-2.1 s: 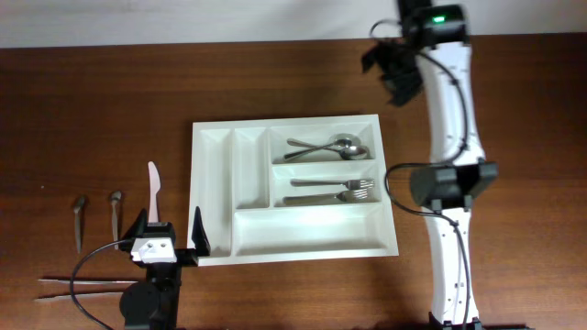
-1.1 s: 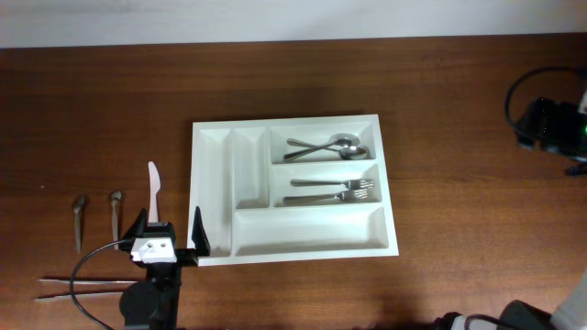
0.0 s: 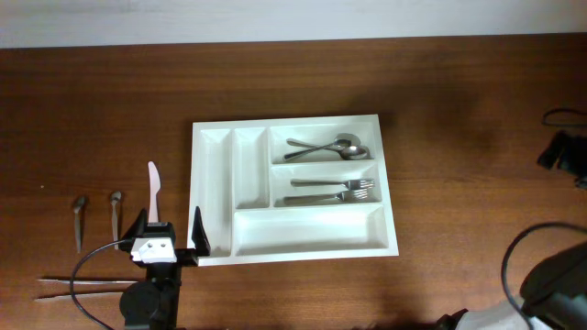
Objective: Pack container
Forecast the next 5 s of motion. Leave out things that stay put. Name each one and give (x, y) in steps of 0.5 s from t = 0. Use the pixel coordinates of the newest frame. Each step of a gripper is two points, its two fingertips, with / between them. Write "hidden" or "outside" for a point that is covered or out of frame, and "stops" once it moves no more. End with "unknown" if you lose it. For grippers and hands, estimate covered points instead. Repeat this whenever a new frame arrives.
robot's left gripper: (145, 210)/(195, 208) (145, 210)/(195, 208) (83, 213)/(144, 198) (99, 199)/(151, 190) (122, 214)/(166, 205) (128, 198)/(170, 189) (124, 201)/(165, 189) (125, 199)/(166, 190) (127, 202)/(168, 194) (146, 197)/(160, 195) (154, 196)/(158, 196)
robot's right gripper: (539, 162)/(582, 186) (529, 170)/(570, 194) stops

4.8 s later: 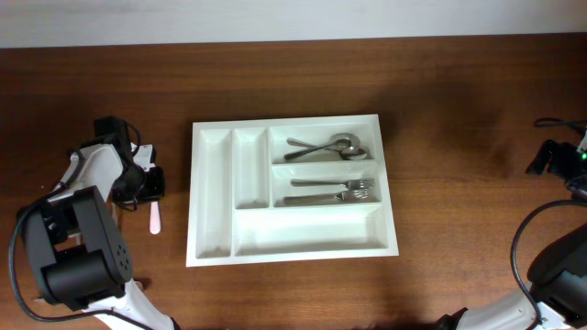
pink plastic knife: (154, 197) (152, 188) (210, 166) (248, 158) (254, 170) (257, 174) stops
robot's left gripper: (153, 196)/(157, 195) (152, 186)/(155, 185) (202, 140)/(206, 140) (248, 152)/(253, 152) (244, 149)/(259, 148) (189, 149)/(233, 146) (112, 172)/(158, 158) (108, 206)/(152, 193) (98, 202)/(142, 191) (94, 216)/(137, 204) (93, 208)/(134, 200)

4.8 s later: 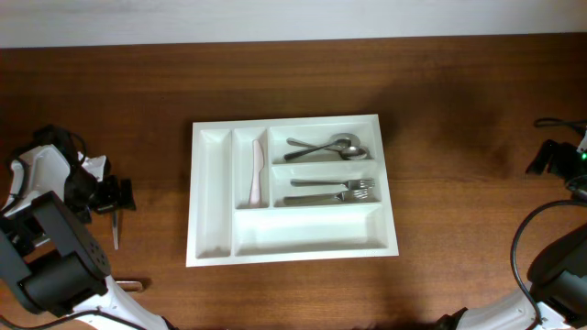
small metal teaspoon: (116, 218) (116, 218) (116, 218) (116, 218) (116, 218) (116, 218) (116, 218) (114, 215) (116, 197) (151, 159) (206, 165)
robot's left gripper: (91, 217)/(133, 206) (94, 207)/(136, 199) (94, 214)/(135, 205) (98, 219)/(139, 211) (96, 218)/(137, 209) (96, 222)/(137, 213) (111, 219)/(123, 217) (115, 217)/(118, 216) (109, 196)/(112, 195) (162, 154)/(165, 154) (200, 153)/(209, 153)

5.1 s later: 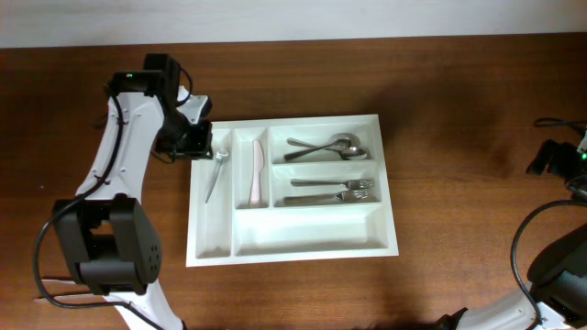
robot's left gripper: (202, 154)/(214, 154) (159, 150)/(202, 152) (78, 176)/(127, 169) (72, 217)/(117, 203) (65, 228)/(107, 211) (57, 216)/(100, 205) (64, 222)/(105, 212) (67, 227)/(108, 217) (64, 229)/(104, 218) (59, 223)/(100, 213) (59, 222)/(100, 212)

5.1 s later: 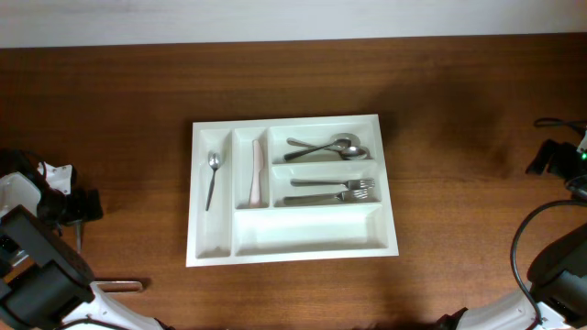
small metal teaspoon: (79, 222) (79, 222) (80, 222) (85, 220) (87, 179) (146, 153) (202, 162) (219, 175) stops
robot's left gripper: (59, 222)/(100, 212) (64, 223)/(105, 212) (76, 217)/(90, 213) (83, 215)/(83, 215) (80, 185)/(80, 185) (167, 136)/(167, 136) (209, 149)/(213, 149) (187, 146)/(225, 146) (150, 124)/(191, 115) (65, 180)/(113, 141) (66, 278)/(81, 224)

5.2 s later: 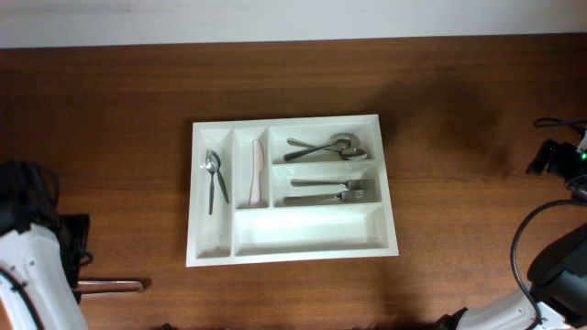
robot's left gripper: (70, 299)/(76, 245) (96, 306)/(101, 257) (85, 313)/(83, 265) (96, 316)/(97, 271) (89, 310)/(92, 265) (90, 306)/(92, 262) (91, 309)/(90, 264) (87, 313)/(87, 268) (88, 313)/(88, 269) (89, 310)/(88, 266) (88, 299)/(88, 274)

